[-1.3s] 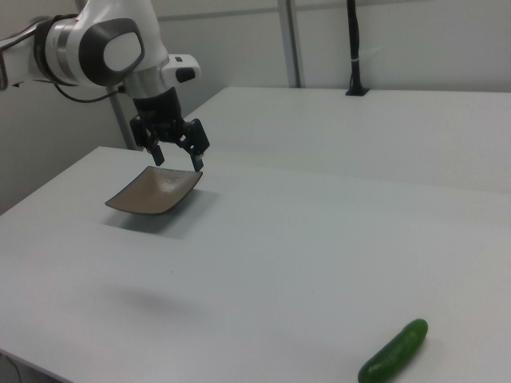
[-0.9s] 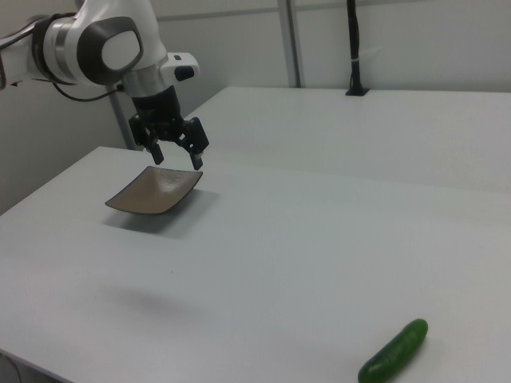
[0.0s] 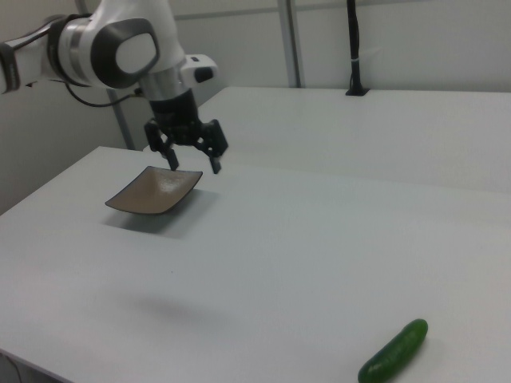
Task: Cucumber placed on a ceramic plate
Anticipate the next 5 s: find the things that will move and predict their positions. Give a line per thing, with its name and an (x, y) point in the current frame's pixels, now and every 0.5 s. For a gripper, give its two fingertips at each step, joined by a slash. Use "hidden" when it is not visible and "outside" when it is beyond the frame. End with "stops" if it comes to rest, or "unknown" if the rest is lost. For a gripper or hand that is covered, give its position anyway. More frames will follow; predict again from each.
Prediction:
green cucumber: (394, 352) (394, 352) (394, 352) (394, 352) (394, 352) (395, 353) (396, 350) (364, 302) (332, 253) (295, 211) (242, 185)
gripper: (215, 172)/(177, 169) (263, 189)/(221, 185) (334, 228)/(290, 220) (404, 294)/(359, 277) (429, 365)/(383, 341) (428, 373)/(386, 347) (416, 372)/(393, 357) (414, 369)/(396, 357) (387, 302)/(368, 293) (297, 212)/(278, 207) (220, 179)/(203, 177)

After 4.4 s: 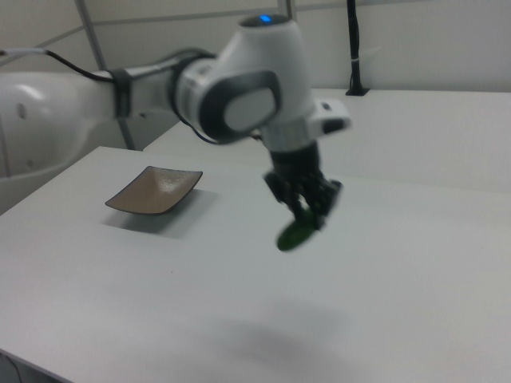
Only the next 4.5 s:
green cucumber: (309, 218) (256, 192) (203, 166) (158, 146) (155, 165) (158, 176) (162, 180) (161, 184) (161, 188) (161, 188)
gripper: (324, 230)/(305, 225) (238, 185)/(220, 182) (186, 160)/(171, 158) (166, 150)/(153, 147) (162, 169)/(150, 166) (166, 182)/(154, 178) (173, 178)/(155, 173) (179, 159)/(151, 151) (163, 146)/(133, 138) (136, 149)/(105, 140)

